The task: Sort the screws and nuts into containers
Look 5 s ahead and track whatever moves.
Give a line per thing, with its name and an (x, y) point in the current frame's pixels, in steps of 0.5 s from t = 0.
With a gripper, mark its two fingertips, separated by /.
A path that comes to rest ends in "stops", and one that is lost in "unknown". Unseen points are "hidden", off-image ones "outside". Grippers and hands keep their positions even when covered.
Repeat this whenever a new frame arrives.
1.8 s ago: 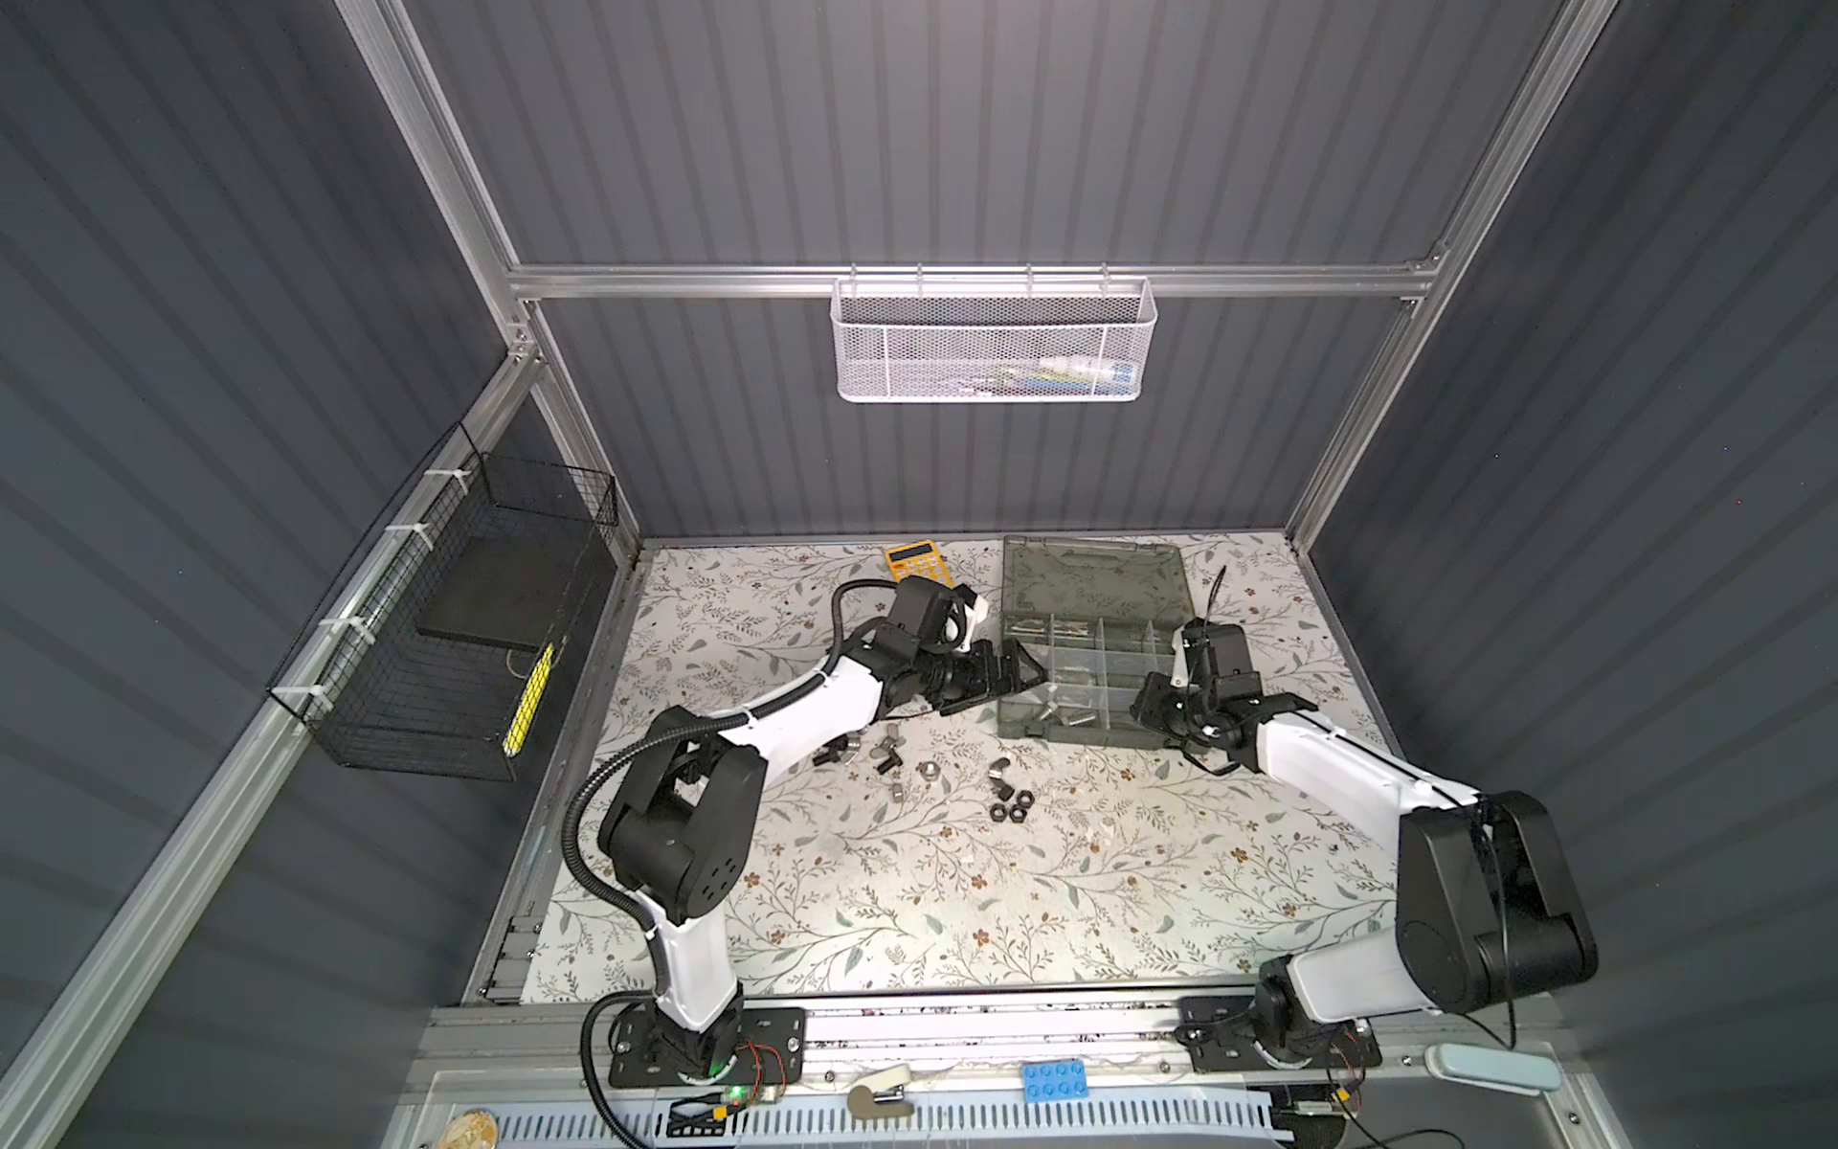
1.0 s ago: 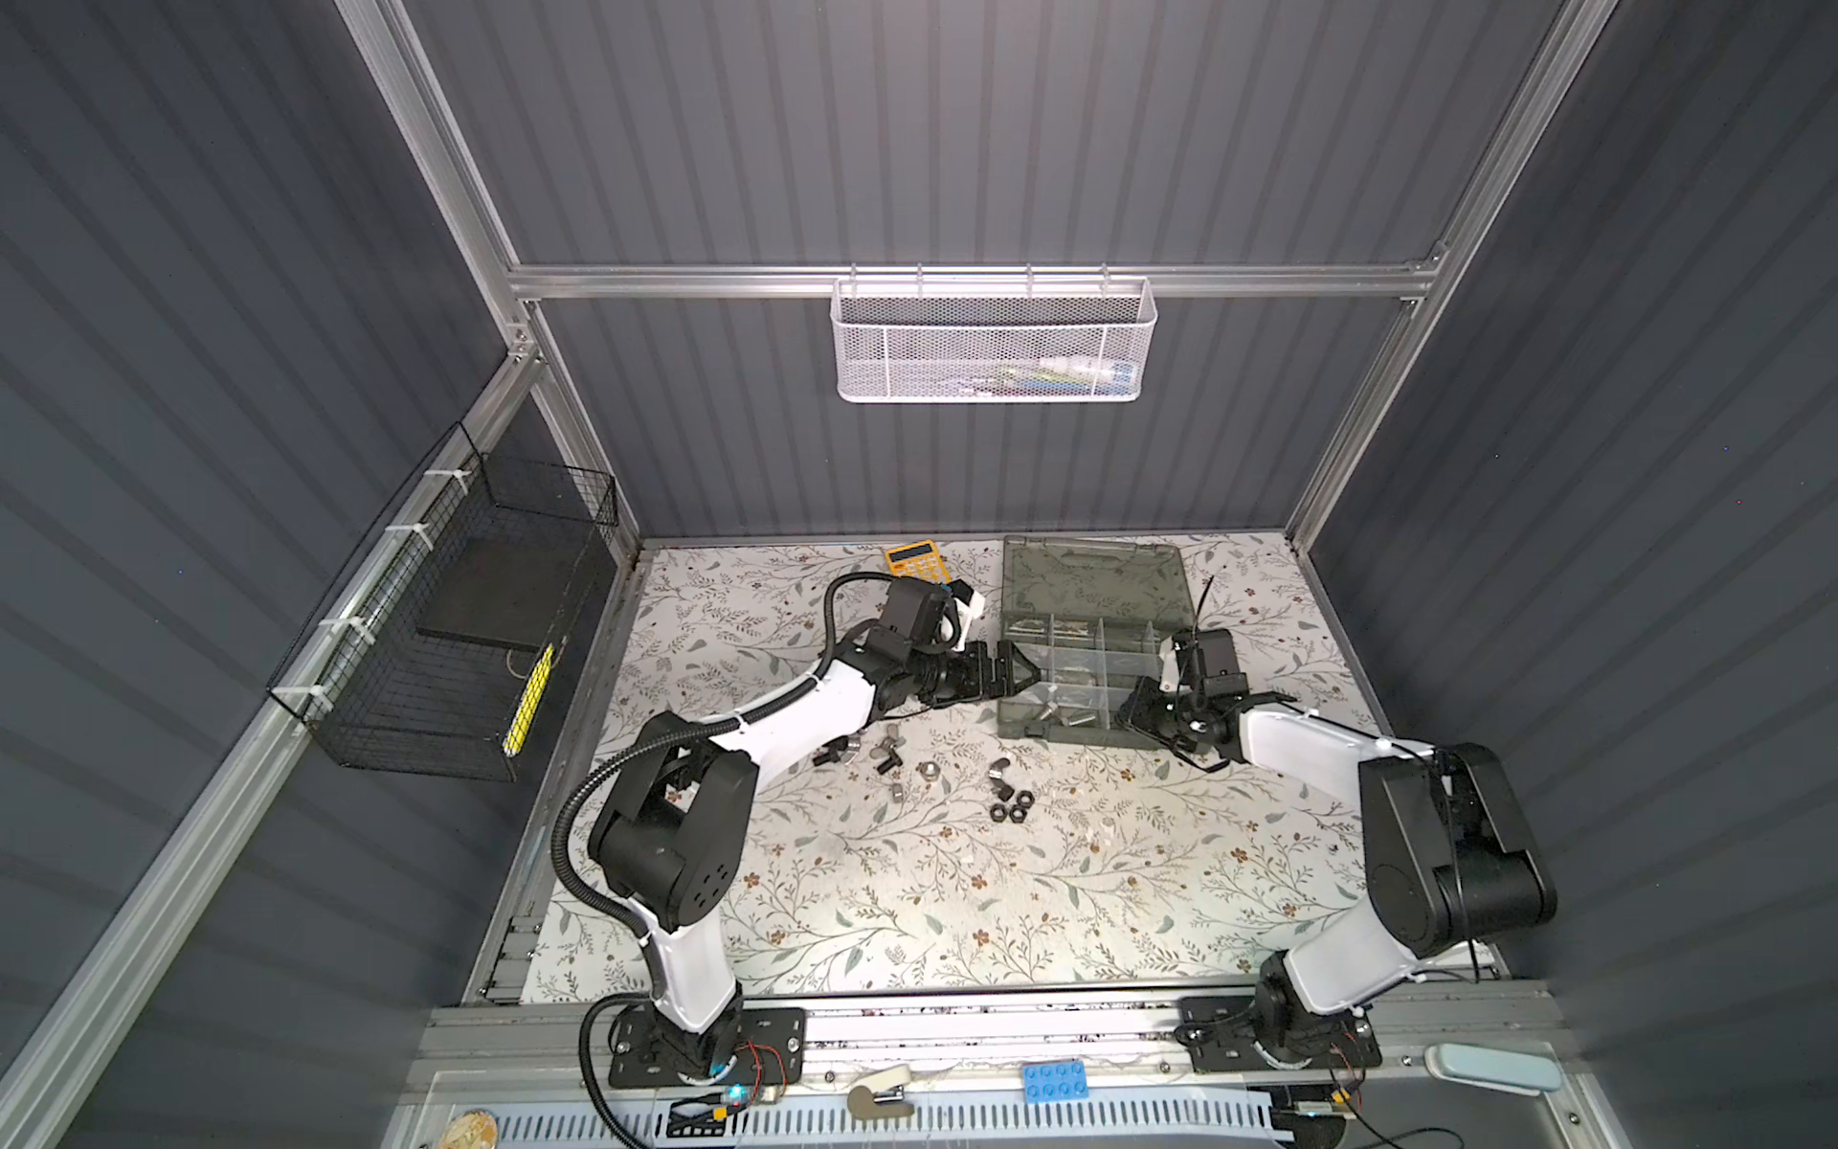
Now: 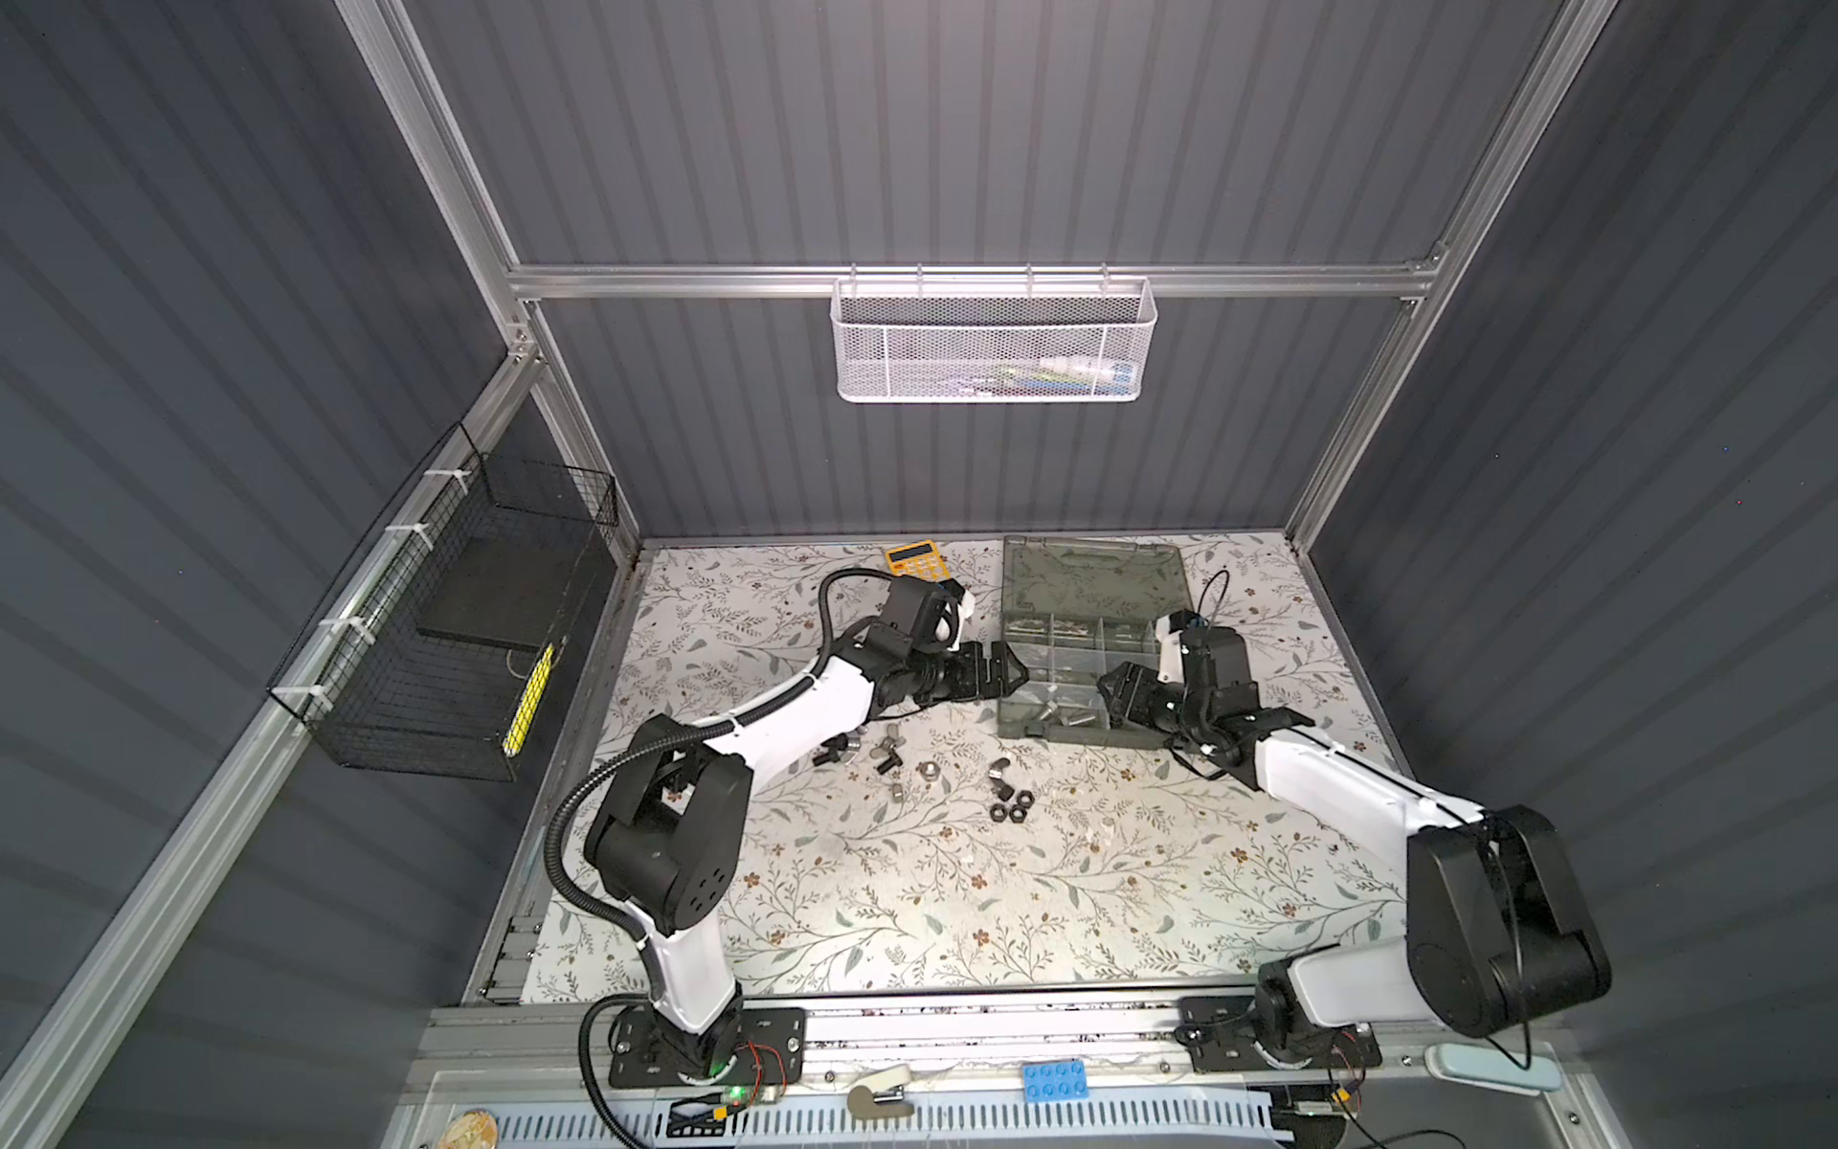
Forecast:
robot's left gripper: (970, 684)/(1027, 676) (907, 702)/(973, 691) (873, 740)/(930, 734) (876, 765)/(911, 763) (881, 768)/(904, 767) (884, 768)/(901, 767) (888, 770)/(904, 769) (909, 742)/(924, 741) (967, 695)/(982, 694) (1049, 676)/(1064, 676) (1118, 683)/(1133, 683)
robot's right gripper: (1102, 679)/(1136, 690) (1042, 691)/(1098, 685) (1028, 702)/(1083, 691) (1007, 720)/(1062, 703) (1006, 718)/(1062, 702) (1005, 717)/(1061, 701) (1007, 716)/(1064, 701) (1016, 707)/(1074, 694) (1053, 684)/(1113, 681) (1131, 662)/(1190, 679) (1156, 683)/(1212, 708)

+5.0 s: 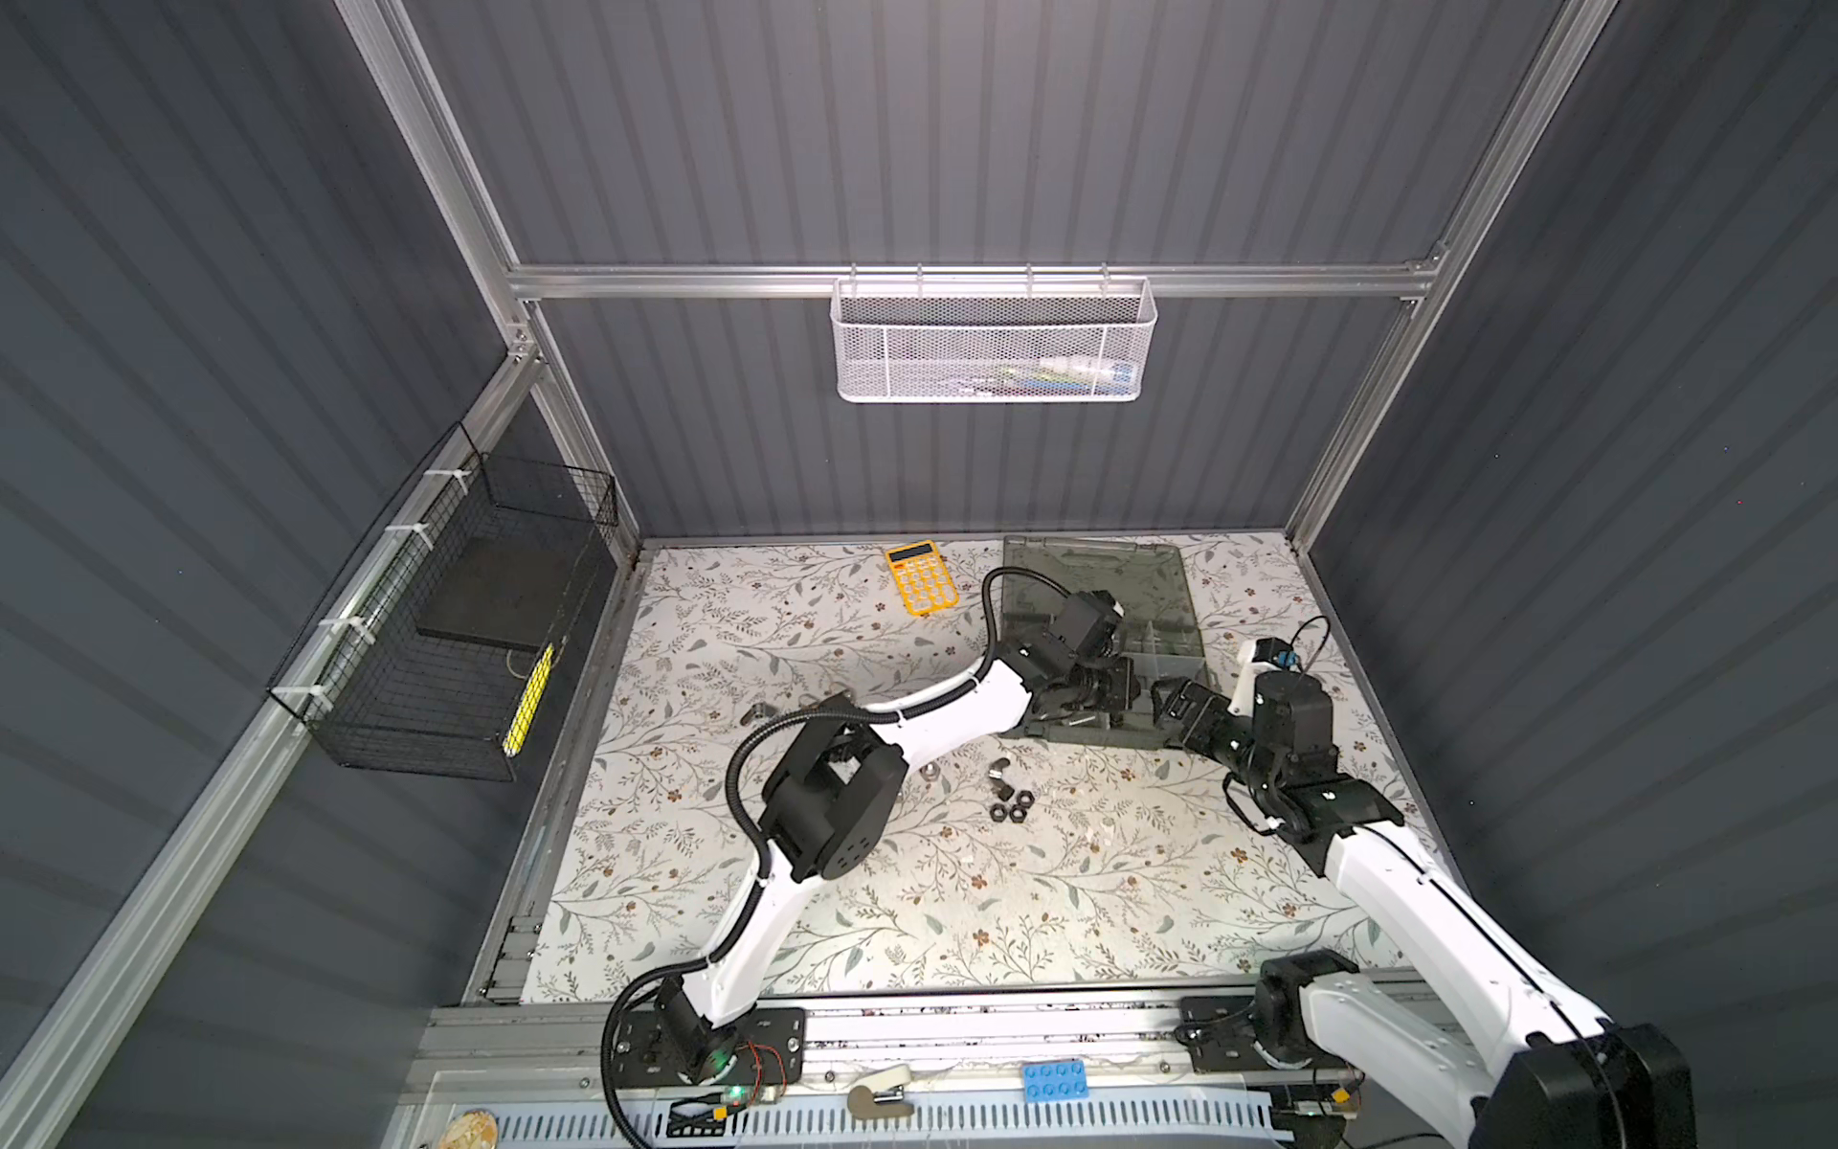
robot's left gripper: (1120, 686)/(1135, 687) (1123, 703)/(1140, 703) (1121, 702)/(1145, 702) (1096, 662)/(1139, 666) (965, 655)/(1036, 660) (853, 686)/(928, 688) (808, 730)/(877, 718) (806, 761)/(854, 747) stops
robot's right gripper: (1157, 684)/(1213, 709) (1161, 684)/(1216, 710) (1164, 684)/(1218, 711) (1167, 686)/(1220, 711) (1104, 701)/(1160, 707) (999, 691)/(1060, 673) (964, 718)/(1023, 692) stops

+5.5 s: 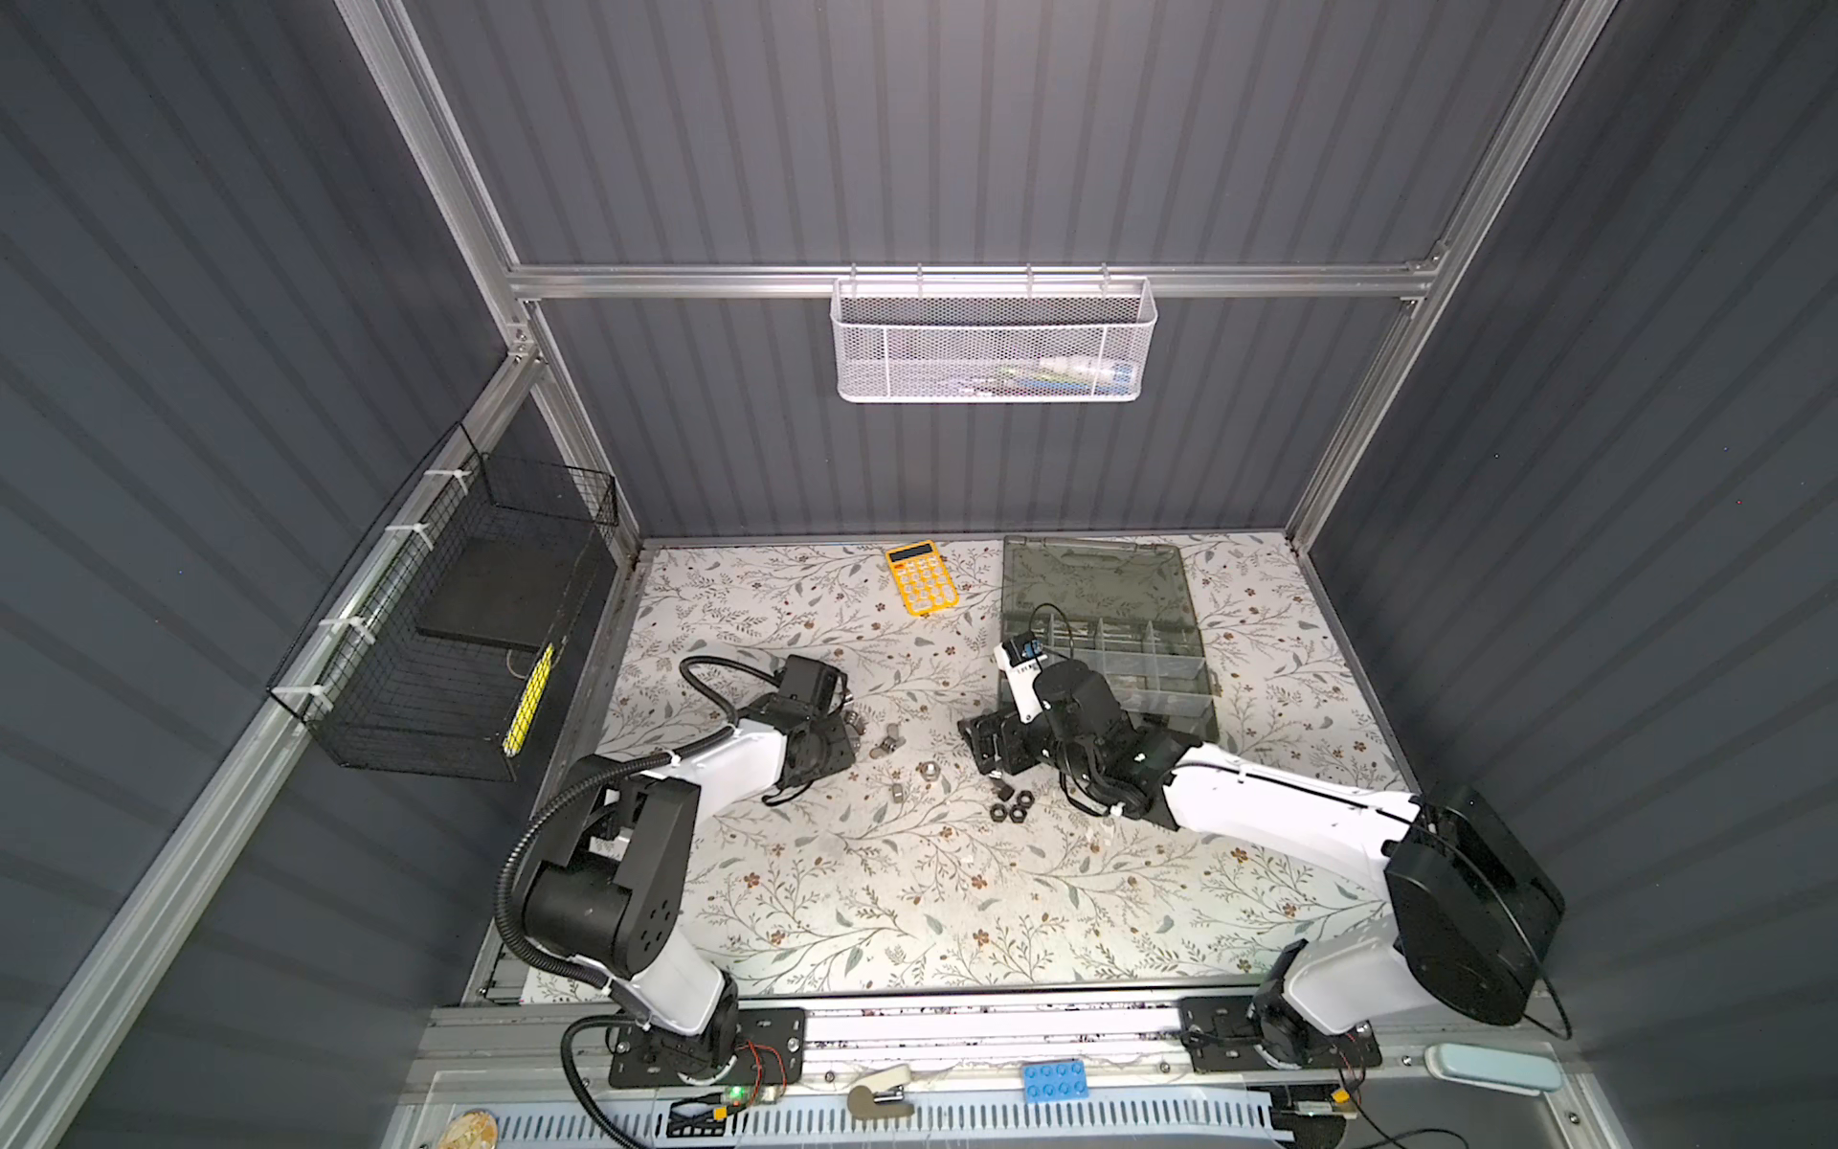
robot's left gripper: (816, 763)/(840, 754) (819, 769)/(842, 760) (825, 767)/(848, 758) (840, 768)/(863, 761) (863, 751)/(887, 745) (894, 725)/(918, 720) (992, 698)/(1016, 697) (1090, 689)/(1114, 690) (1132, 716)/(1157, 719) (1131, 716)/(1160, 719) (1106, 703)/(1144, 707)
robot's right gripper: (959, 724)/(1018, 697) (959, 723)/(1018, 698) (960, 723)/(1018, 697) (961, 722)/(1019, 697) (963, 719)/(1023, 695) (1006, 690)/(1069, 675) (1117, 689)/(1181, 701) (1171, 704)/(1234, 728) (1188, 709)/(1250, 737) stops

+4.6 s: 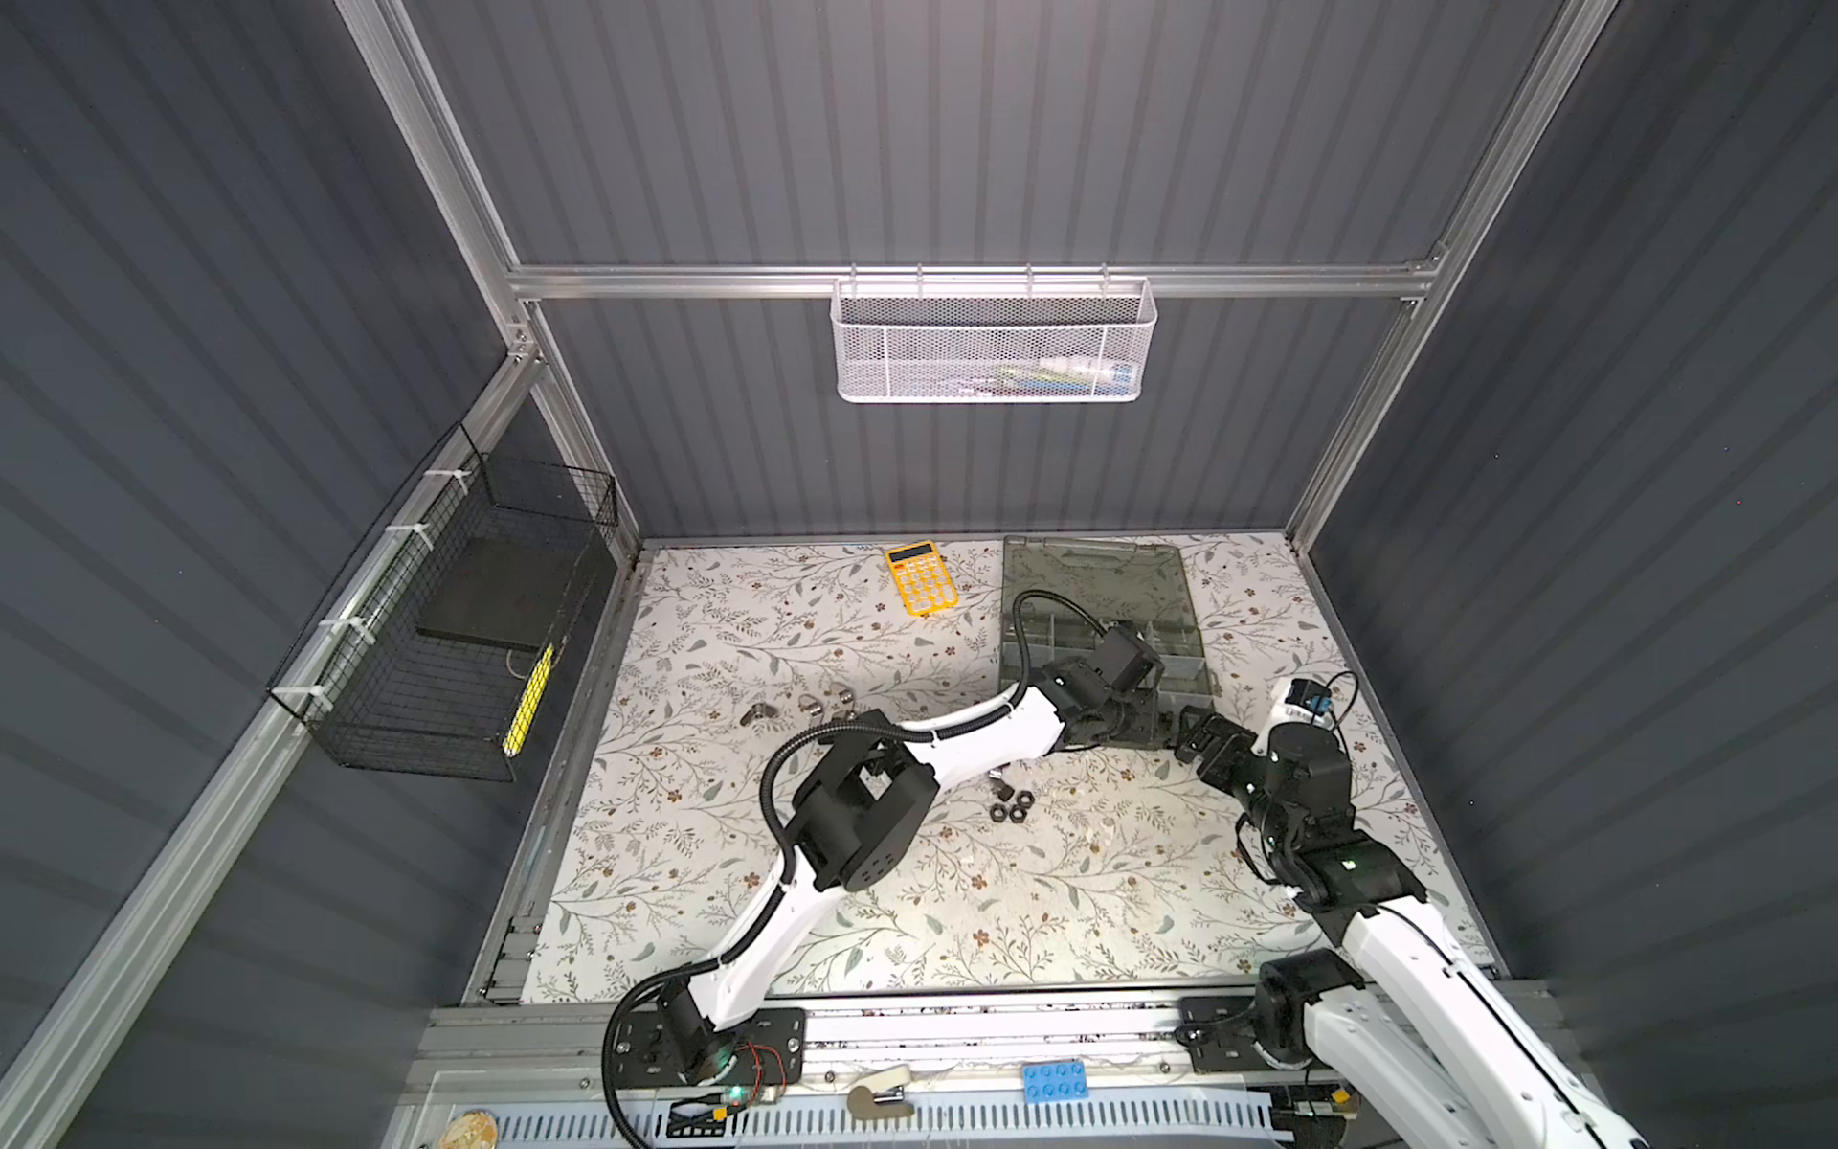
robot's left gripper: (1130, 716)/(1159, 719) (1097, 695)/(1137, 699) (976, 671)/(1033, 672) (877, 700)/(947, 694) (808, 726)/(873, 710) (803, 738)/(841, 726) (816, 735)/(848, 726) stops
robot's right gripper: (1188, 708)/(1248, 736) (1186, 708)/(1245, 737) (1160, 708)/(1217, 731) (1045, 691)/(1106, 689) (970, 724)/(1028, 704) stops

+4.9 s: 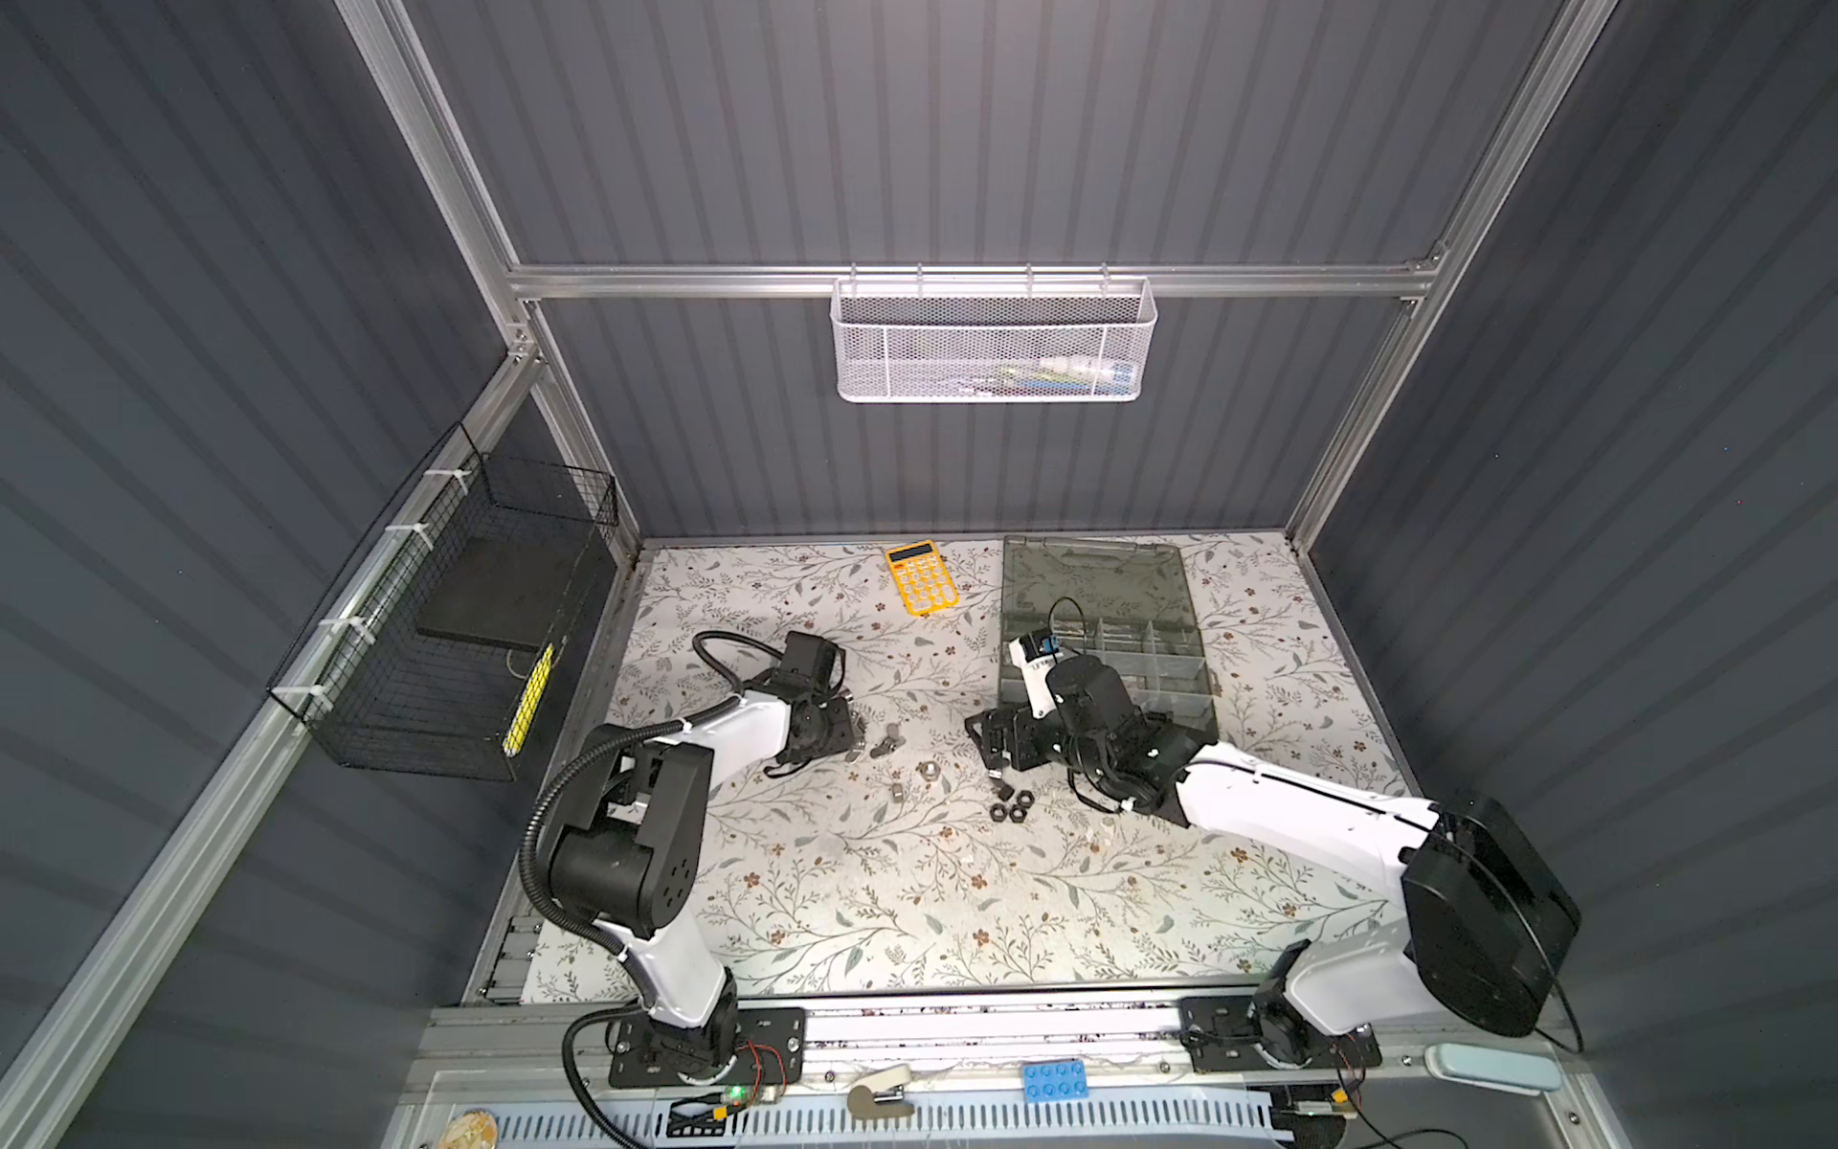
robot's left gripper: (819, 744)/(843, 737) (819, 746)/(841, 740) (822, 738)/(844, 732) (844, 738)/(867, 733) (889, 713)/(913, 709) (948, 700)/(972, 699) (1035, 689)/(1060, 690) (1096, 700)/(1122, 703) (1108, 695)/(1137, 698) (1083, 684)/(1124, 689) (1001, 657)/(1053, 658)
robot's right gripper: (967, 722)/(1024, 704) (967, 722)/(1024, 704) (967, 722)/(1024, 704) (969, 720)/(1027, 703) (1013, 700)/(1072, 694) (1074, 706)/(1133, 714) (1134, 702)/(1191, 723) (1160, 708)/(1215, 735) (1167, 706)/(1221, 734) (1167, 705)/(1221, 733) (1153, 711)/(1207, 735)

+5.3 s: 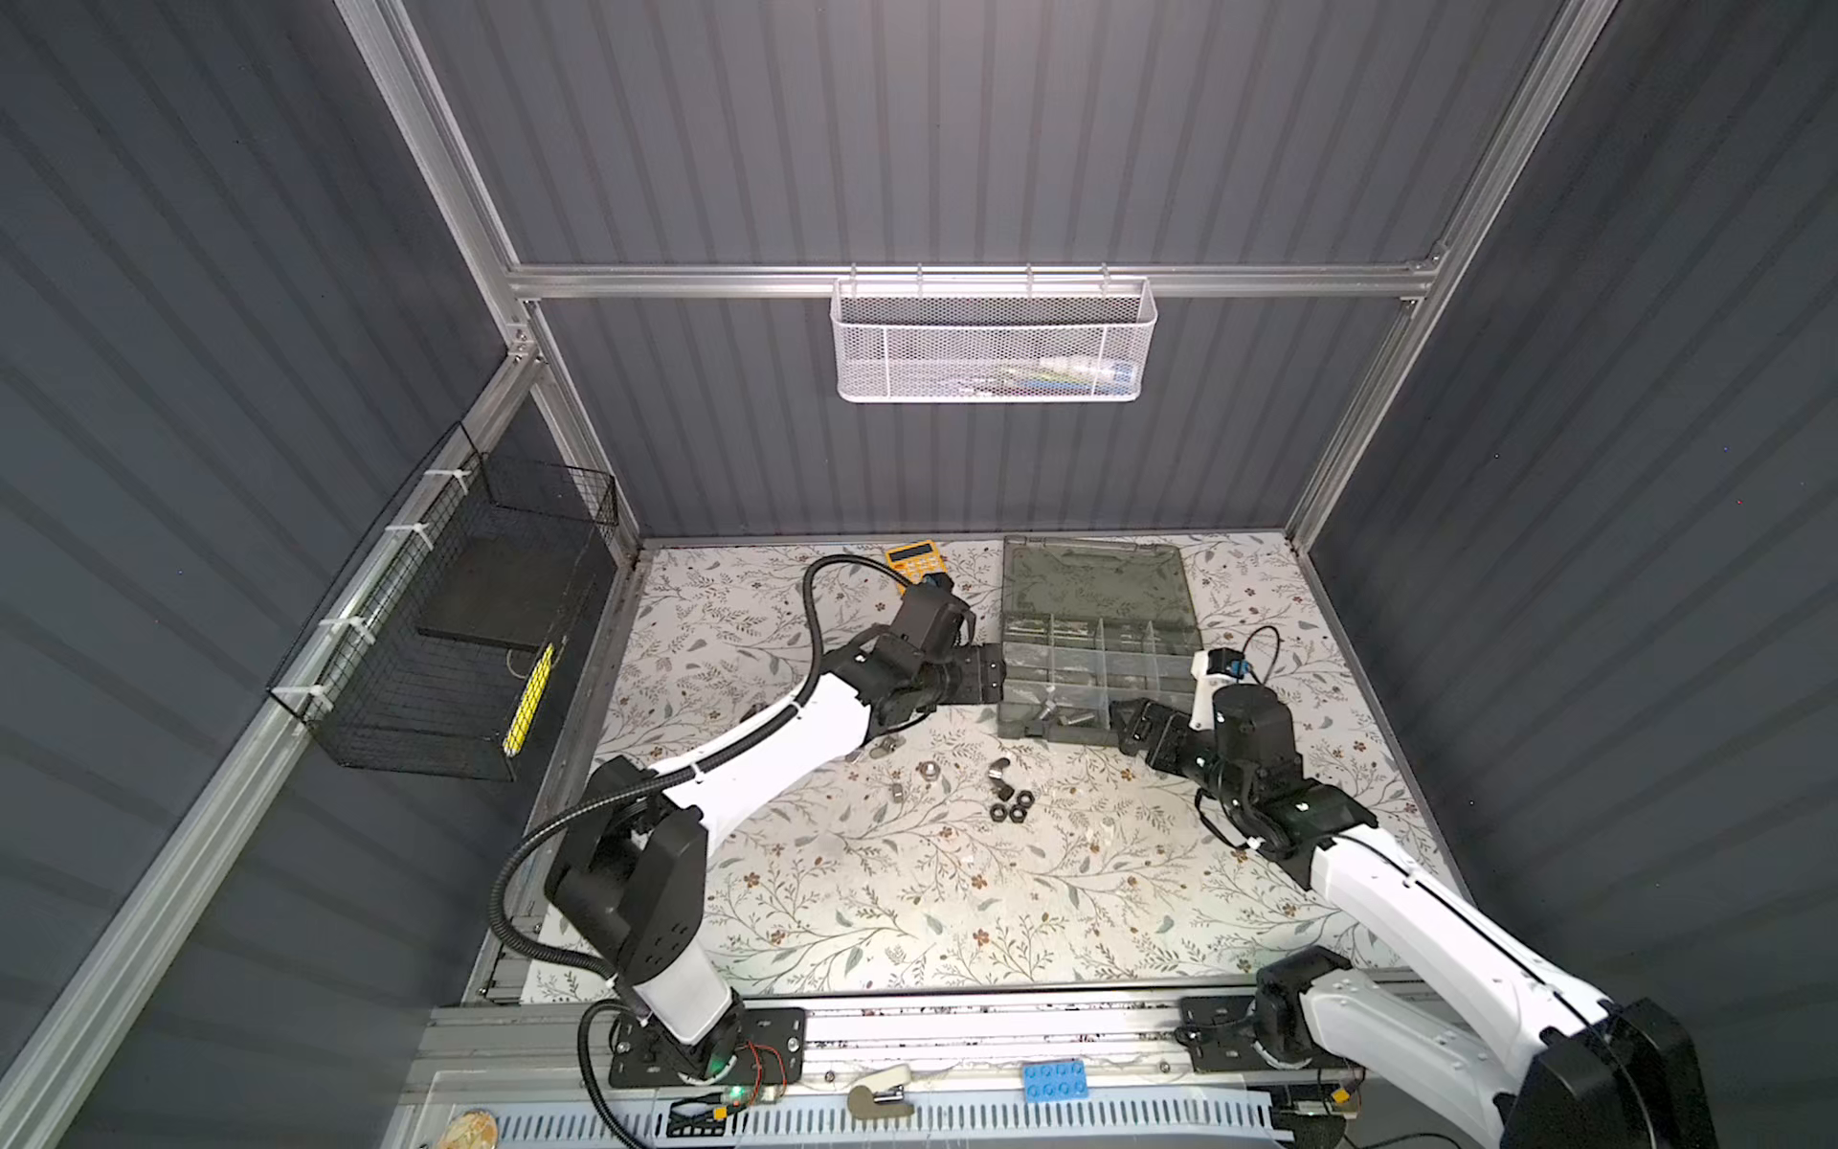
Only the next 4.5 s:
robot's left gripper: (944, 673)/(1004, 671) (865, 702)/(930, 689) (819, 723)/(867, 702) (825, 720)/(851, 710) (821, 721)/(839, 715) (823, 717)/(838, 713) (823, 728)/(835, 724) stops
robot's right gripper: (1118, 705)/(1176, 721) (1036, 711)/(1097, 712) (958, 725)/(1016, 704) (956, 742)/(1013, 718) stops

